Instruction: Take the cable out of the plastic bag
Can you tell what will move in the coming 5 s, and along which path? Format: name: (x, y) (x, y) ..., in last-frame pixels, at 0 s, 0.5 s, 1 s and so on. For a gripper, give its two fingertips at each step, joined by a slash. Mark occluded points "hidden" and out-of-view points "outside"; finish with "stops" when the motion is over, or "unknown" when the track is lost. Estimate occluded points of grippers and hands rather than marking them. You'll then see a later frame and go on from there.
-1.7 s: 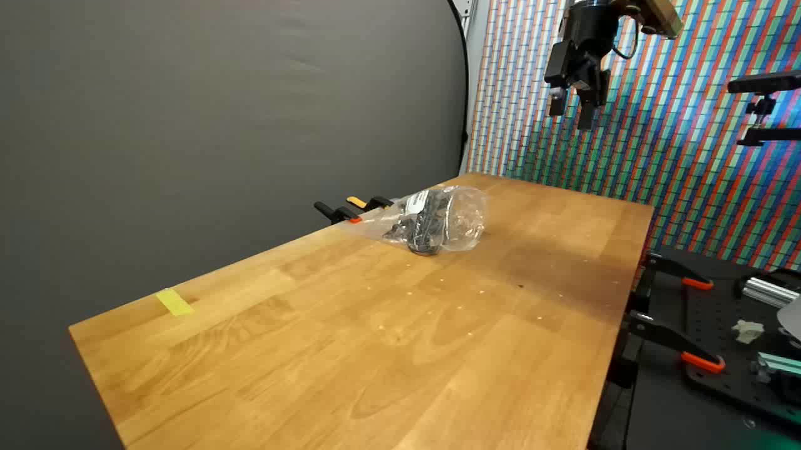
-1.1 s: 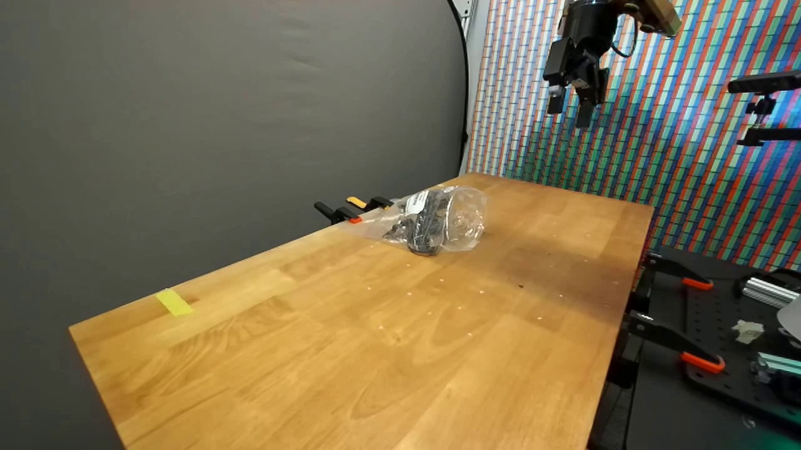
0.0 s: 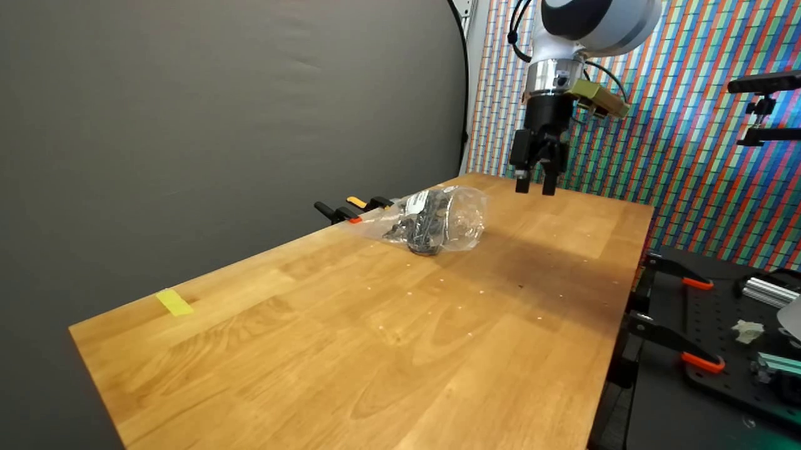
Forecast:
clear plastic bag: (427, 220) (427, 220) (426, 220) (424, 221) (423, 221) (422, 221) (421, 221) (420, 221) (417, 220) (413, 219) (409, 220)
gripper: (547, 195)/(524, 194) (508, 219)/(487, 220) (481, 225)/(460, 227) (474, 226)/(452, 229) (462, 220)/(439, 216) (459, 223)/(436, 216) (463, 236)/(440, 229) (453, 229)/(430, 220) (452, 234)/(428, 223) (443, 229)/(422, 214) (439, 232)/(430, 225)

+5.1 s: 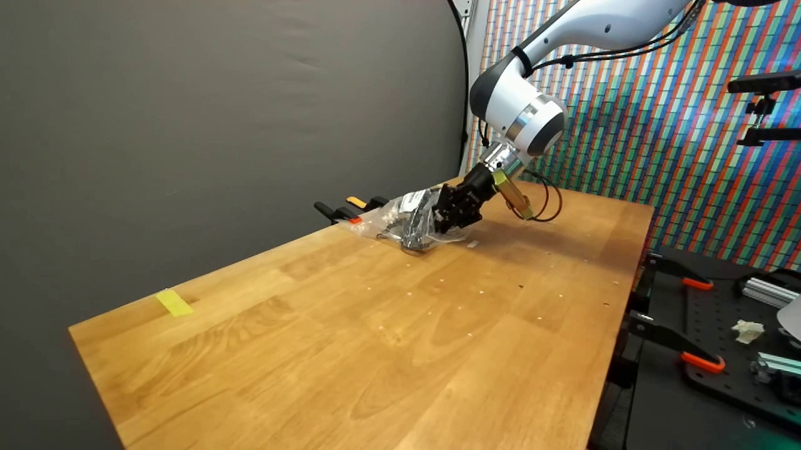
black cable bundle: (412, 222) (414, 224) (432, 227) (455, 229) (493, 221) (551, 198) (573, 147) (580, 143) (586, 140) (541, 161) (482, 192)
clear plastic bag: (408, 220) (410, 221) (416, 223) (422, 225) (427, 225) stops
gripper: (438, 234)/(433, 230) (438, 235)/(435, 233) (458, 246)/(455, 244) (488, 232)/(485, 230) (534, 201)/(531, 201) (583, 154)/(579, 155) (600, 94)/(595, 97) (604, 90)/(600, 94) (608, 93)/(605, 98) (560, 107)/(558, 112) (492, 149)/(489, 152)

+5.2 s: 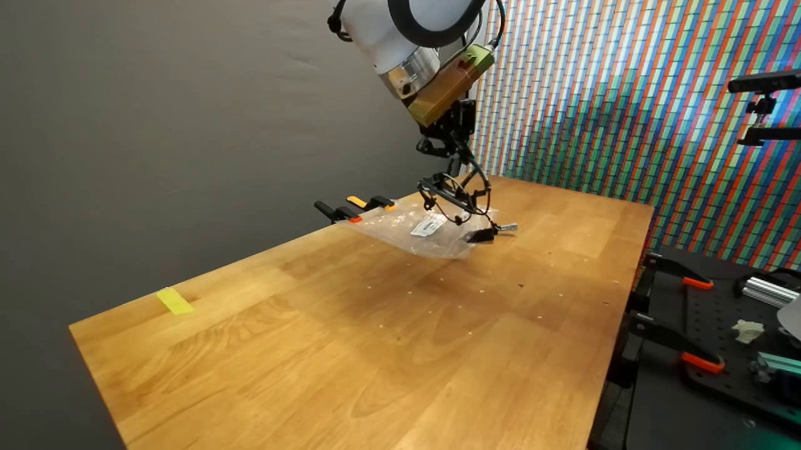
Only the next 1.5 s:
black cable bundle: (463, 202) (432, 216) (419, 230) (418, 231)
gripper: (469, 158)/(465, 161) (431, 182)/(427, 184) (410, 197)/(394, 198) (428, 191)/(394, 187)

